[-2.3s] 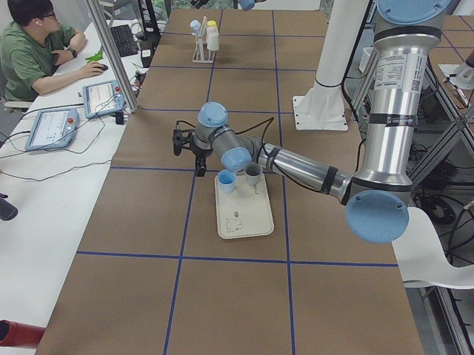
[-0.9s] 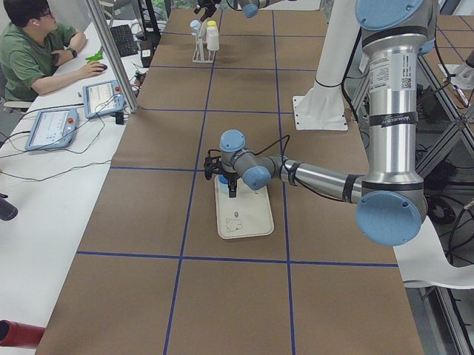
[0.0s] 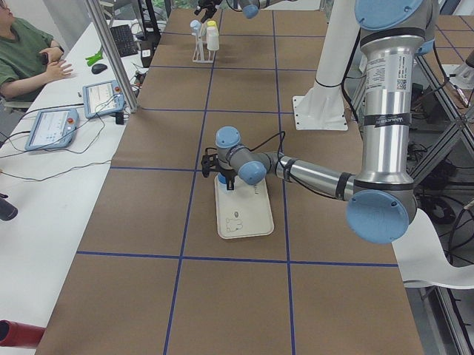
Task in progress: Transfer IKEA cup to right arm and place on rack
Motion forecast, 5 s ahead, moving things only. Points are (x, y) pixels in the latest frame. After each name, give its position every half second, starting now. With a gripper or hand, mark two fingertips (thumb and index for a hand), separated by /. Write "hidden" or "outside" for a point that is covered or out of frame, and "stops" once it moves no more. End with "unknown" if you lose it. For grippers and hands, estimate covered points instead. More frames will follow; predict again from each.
light blue cup: (227, 181) (215, 165) (203, 148) (196, 121) (190, 89) (199, 70) (210, 51) (212, 51) (213, 52) (216, 52) (218, 51)
hand (person's right) on the left: (64, 61)/(72, 65) (60, 64)/(67, 67) (56, 66)/(63, 68) (48, 77)/(54, 79) (38, 93)/(43, 94) stops
hand (person's left) on the right: (41, 52)/(47, 62) (45, 59)/(51, 67) (48, 67)/(54, 71) (48, 73)/(51, 77) (45, 78)/(47, 83) (46, 78)/(47, 82) (47, 76)/(48, 81) outside outside outside outside
robot's left gripper: (231, 189)/(231, 184) (228, 184)/(228, 184) (210, 160)/(210, 160) (198, 121)/(198, 121) (199, 96)/(199, 95) (208, 71)/(208, 71) (217, 57)/(217, 56) (219, 59)/(219, 59) (220, 57)/(220, 57) (222, 57)/(222, 56) (224, 56)/(224, 55)
robot's right gripper: (197, 17)/(202, 24) (197, 17)/(203, 24) (199, 19)/(204, 27) (202, 22)/(208, 32) (204, 18)/(210, 31) (207, 18)/(213, 33) (210, 22)/(216, 39) (214, 28)/(220, 45) (217, 38)/(223, 54) stops

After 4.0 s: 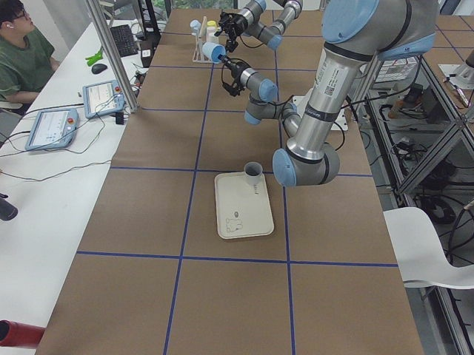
light blue cup: (213, 52) (216, 51) (218, 51) (221, 51) (223, 50) (223, 48) (218, 46) (213, 43) (206, 39) (196, 35) (188, 30)
robot's left gripper: (220, 57)/(220, 57) (222, 56)/(222, 56) (225, 56)/(224, 55) (227, 56)/(227, 56) (229, 54)/(229, 54) (231, 54)/(231, 54) (232, 53)/(229, 50) (237, 58)/(227, 48) (236, 59)/(227, 48) (233, 61)/(228, 46) (229, 58)/(225, 38)
robot's right gripper: (217, 38)/(223, 54) (217, 39)/(223, 55) (216, 40)/(222, 56) (215, 40)/(221, 56) (215, 41)/(220, 57) (215, 42)/(220, 57) (214, 47)/(218, 57) (207, 42)/(210, 52) (194, 32)/(197, 42) (183, 28)/(186, 34) (179, 27)/(183, 28)

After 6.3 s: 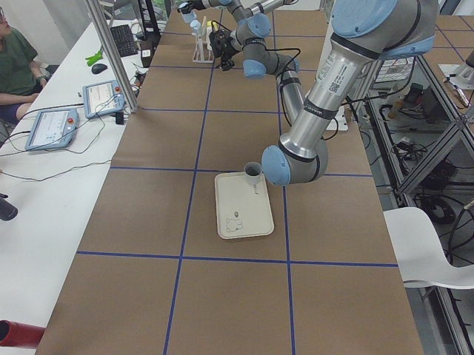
light blue cup: (189, 15) (190, 19) (192, 23) (193, 26) (194, 28) stops
robot's left gripper: (217, 67)/(212, 46) (218, 70)/(213, 50) (218, 71)/(213, 51) (218, 73)/(213, 53) (219, 72)/(214, 52) (219, 72)/(214, 52) (219, 72)/(214, 52) (220, 72)/(215, 52) (219, 71)/(215, 51) (217, 71)/(213, 51) (210, 80)/(206, 59)
robot's right gripper: (179, 12)/(184, 7) (182, 13)/(186, 8) (183, 20)/(188, 13) (185, 24)/(189, 17) (185, 26)/(189, 19) (185, 27)/(189, 20) (185, 27)/(189, 20) (186, 27)/(190, 20) (186, 27)/(191, 18) (182, 19)/(188, 11) (178, 4)/outside

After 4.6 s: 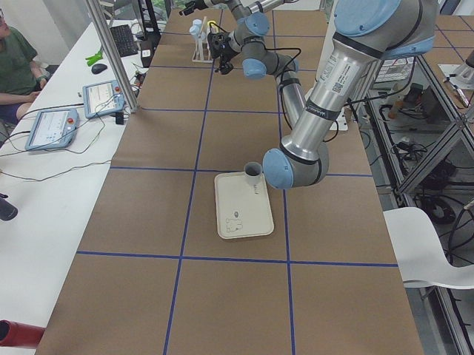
grey cup: (253, 174) (253, 174) (253, 174) (253, 174) (253, 174) (253, 174) (253, 174) (253, 174) (253, 174) (246, 171) (236, 166)
hand (person's right) on the left: (37, 92)/(41, 95) (37, 92)/(41, 95) (37, 92)/(41, 95) (37, 92)/(41, 95) (37, 92)/(41, 95) (37, 93)/(41, 95) outside outside outside outside (7, 36)/(2, 33)
robot's left gripper: (216, 71)/(211, 51) (208, 83)/(204, 62) (201, 105)/(198, 84) (208, 137)/(206, 117) (227, 165)/(225, 146) (247, 175)/(245, 157) (252, 183)/(249, 166) (255, 186)/(253, 169) (256, 185)/(255, 174) (257, 177)/(257, 176) (242, 170)/(242, 170)
robot's right gripper: (181, 16)/(187, 8) (179, 3)/outside (185, 10)/(190, 10) (193, 23)/(198, 29) (197, 30)/(203, 37) (200, 34)/(205, 41) stops

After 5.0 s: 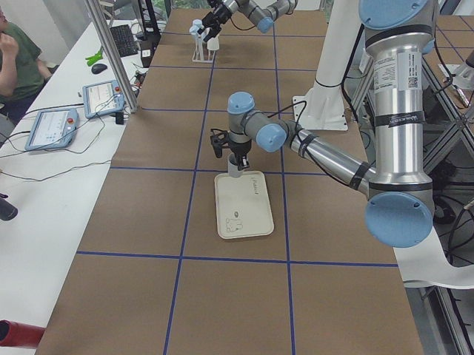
grey cup: (236, 166) (213, 136) (191, 107) (179, 85) (180, 76) (181, 66) (188, 59) (196, 52) (202, 49) (206, 49) (210, 49)
hand (person's right) on the left: (7, 36)/(2, 33) (16, 62)/(12, 63) (26, 87)/(21, 93) (31, 102)/(27, 110) outside outside outside outside outside outside outside
robot's left gripper: (240, 169)/(240, 169) (207, 138)/(207, 138) (192, 106)/(192, 106) (189, 87)/(189, 86) (188, 82)/(188, 82) (190, 72)/(190, 72) (196, 64)/(196, 63) (205, 55)/(204, 55) (210, 54)/(210, 54) (215, 53)/(214, 53) (218, 54)/(217, 54)
robot's right gripper: (200, 36)/(206, 43) (201, 34)/(206, 42) (201, 30)/(207, 41) (203, 25)/(208, 38) (205, 18)/(210, 34) (205, 19)/(209, 36) (205, 24)/(210, 41) (206, 32)/(211, 49) (207, 36)/(213, 52) stops

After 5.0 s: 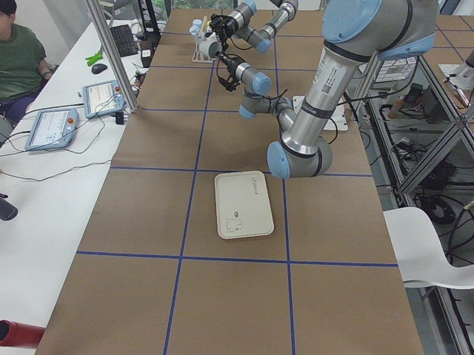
grey cup: (210, 49) (212, 48) (214, 47) (215, 47) (209, 42) (202, 37) (195, 31) (186, 27) (181, 24) (184, 24) (186, 23)
hand (person's right) on the left: outside outside outside (13, 89)/(19, 94) (10, 70)/(13, 72) (7, 48)/(7, 47) (4, 25)/(1, 21) outside outside outside outside
robot's left gripper: (218, 54)/(217, 54) (219, 52)/(219, 52) (220, 52)/(220, 52) (222, 52)/(222, 51) (222, 52)/(221, 51) (227, 56)/(217, 46) (221, 59)/(211, 47) (217, 65)/(210, 51) (209, 77)/(203, 58) (206, 83)/(201, 63) (207, 87)/(203, 67)
robot's right gripper: (207, 39)/(213, 55) (207, 40)/(213, 56) (206, 41)/(212, 57) (206, 42)/(212, 57) (205, 47)/(210, 58) (201, 42)/(204, 53) (185, 28)/(189, 38) (176, 25)/(180, 32) (170, 19)/(175, 22) (171, 13)/(177, 12) (179, 18)/(185, 12)

